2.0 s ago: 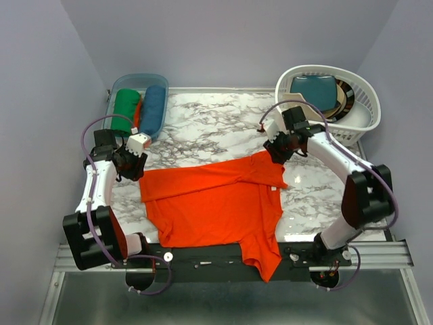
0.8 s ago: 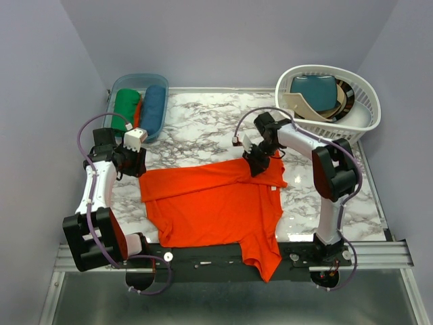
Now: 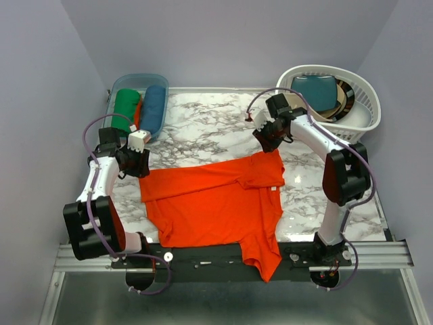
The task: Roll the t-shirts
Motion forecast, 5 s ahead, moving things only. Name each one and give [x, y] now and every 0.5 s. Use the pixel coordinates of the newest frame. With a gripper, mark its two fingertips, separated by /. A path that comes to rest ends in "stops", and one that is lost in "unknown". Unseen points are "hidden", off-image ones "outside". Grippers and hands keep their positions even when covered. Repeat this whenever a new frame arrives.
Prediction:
orange t-shirt: [221, 204] [221, 204] [217, 206] [215, 206] [215, 206] [215, 206] [216, 205] [216, 205] [217, 204] [219, 185] [221, 165]
robot's left gripper: [141, 169]/[150, 172] [145, 178]/[149, 179] [143, 175]/[145, 176] [141, 164]/[145, 166] [142, 166]/[146, 167] [141, 166]/[145, 168] [128, 164]/[139, 166] [132, 165]/[142, 166] [139, 164]/[147, 165] [147, 164]/[148, 164] [134, 135]/[134, 135]
robot's right gripper: [264, 152]/[266, 148] [273, 160]/[275, 157] [279, 177]/[280, 176] [282, 162]/[285, 159] [284, 168]/[288, 164] [283, 167]/[283, 167] [287, 159]/[287, 159] [288, 160]/[288, 160] [289, 160]/[289, 160] [290, 161]/[290, 161] [301, 140]/[301, 140]

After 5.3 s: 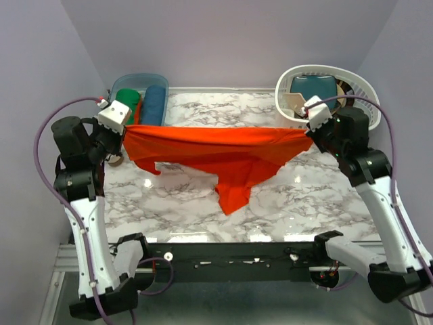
orange t-shirt: [222, 154] [226, 173] [241, 208] [233, 209] [222, 197] [219, 188] [217, 185] [221, 173] [225, 161] [229, 175] [225, 201]
robot's left gripper: [125, 128]/[125, 128] [114, 142]/[114, 142] [100, 150]/[100, 150] [143, 164]/[143, 164] [146, 160]/[146, 160] [142, 150]/[142, 150] [141, 144]/[141, 144] [141, 134]/[141, 134] [134, 127]/[134, 127] [106, 138]/[106, 138] [123, 129]/[123, 129]
robot's right gripper: [318, 131]/[318, 131] [362, 145]/[362, 145] [398, 167]/[398, 167] [301, 158]/[301, 158] [284, 138]/[284, 138] [283, 129]/[283, 129] [287, 134]/[287, 134] [297, 120]/[297, 120] [325, 120]/[325, 120] [372, 150]/[372, 150] [346, 143]/[346, 143]

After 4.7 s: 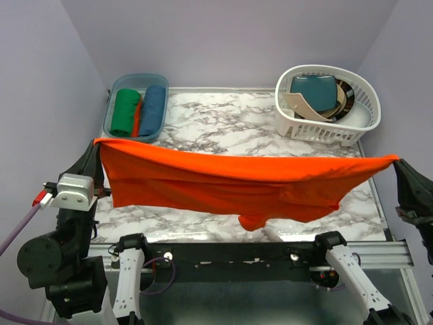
orange t-shirt: [231, 185] [221, 210] [221, 205] [221, 197] stops
robot's left gripper: [96, 138]/[96, 138] [143, 146]/[143, 146] [152, 160]/[152, 160] [143, 149]/[148, 150] [137, 148]/[148, 150] [144, 173]/[153, 175] [148, 177]/[152, 178] [144, 170]/[144, 170] stops
robot's right gripper: [400, 155]/[400, 155] [307, 155]/[307, 155] [288, 151]/[288, 151] [286, 139]/[290, 136] [291, 150]/[300, 141] [290, 177]/[295, 166] [288, 178]/[293, 167] [287, 180]/[291, 168] [281, 183]/[281, 169] [281, 187]/[278, 174] [278, 180]/[278, 180]

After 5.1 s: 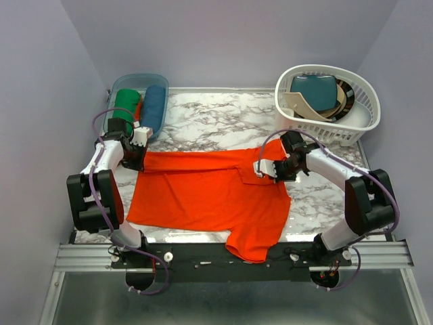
robot's left gripper: [143, 170]/[143, 170] [141, 165]/[141, 165] [140, 165]/[140, 165] [140, 168]/[141, 168] [134, 160]/[138, 162] [142, 168]/[146, 170] [141, 177]/[142, 179] [140, 172]/[140, 172] [137, 176]/[137, 176] [139, 148]/[140, 149] [153, 168]/[153, 168]
robot's right gripper: [278, 179]/[278, 179] [279, 174]/[279, 174] [278, 175]/[278, 175] [277, 187]/[277, 187] [268, 160]/[270, 156] [273, 158]/[276, 155] [276, 160]/[278, 157] [276, 161]/[279, 158] [277, 160]/[280, 156] [280, 154]/[282, 150] [276, 154]/[277, 152]

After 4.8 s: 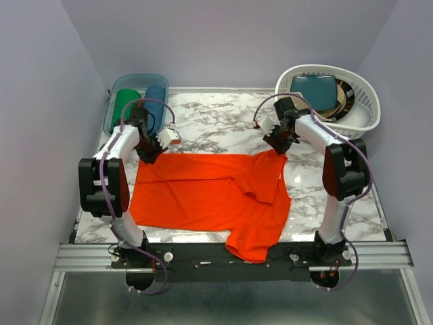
orange t-shirt: [217, 197] [215, 192] [214, 179] stops
robot's left gripper: [153, 163]/[153, 163] [149, 161]/[149, 161] [149, 153]/[149, 153] [183, 139]/[189, 144] [229, 159]/[236, 160] [231, 164]/[236, 171] [236, 173]/[240, 179] [239, 168]/[242, 172] [238, 173]/[238, 173] [234, 174]/[234, 174] [230, 170]/[231, 174]
robot's right gripper: [278, 154]/[280, 150] [278, 154]/[278, 153] [278, 141]/[279, 138] [267, 137]/[269, 129] [270, 150]/[273, 144] [273, 143]/[277, 139] [271, 145]/[275, 141] [271, 149]/[275, 144] [270, 151]/[274, 146] [270, 150]/[273, 146] [270, 145]/[273, 141]

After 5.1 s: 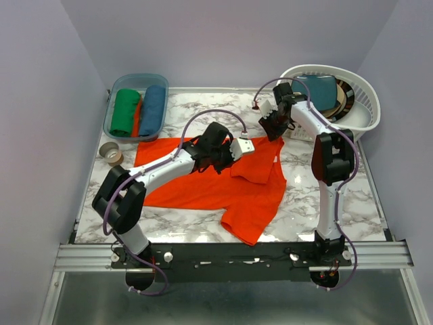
robot's left gripper: [231, 166]/[231, 166] [244, 173]/[244, 173] [227, 156]/[229, 158] [177, 148]/[187, 156] [151, 165]/[164, 172] [143, 170]/[156, 177] [141, 172]/[154, 180] [135, 191]/[148, 198] [125, 195]/[136, 198] [121, 191]/[132, 194] [125, 197]/[133, 198]
robot's right gripper: [269, 141]/[273, 137] [271, 147]/[274, 144] [277, 144]/[282, 138] [262, 218]/[257, 208] [261, 247]/[254, 238] [256, 247]/[250, 238] [251, 245]/[251, 245] [258, 224]/[258, 224] [261, 217]/[261, 217] [265, 214]/[265, 214] [266, 215]/[266, 215]

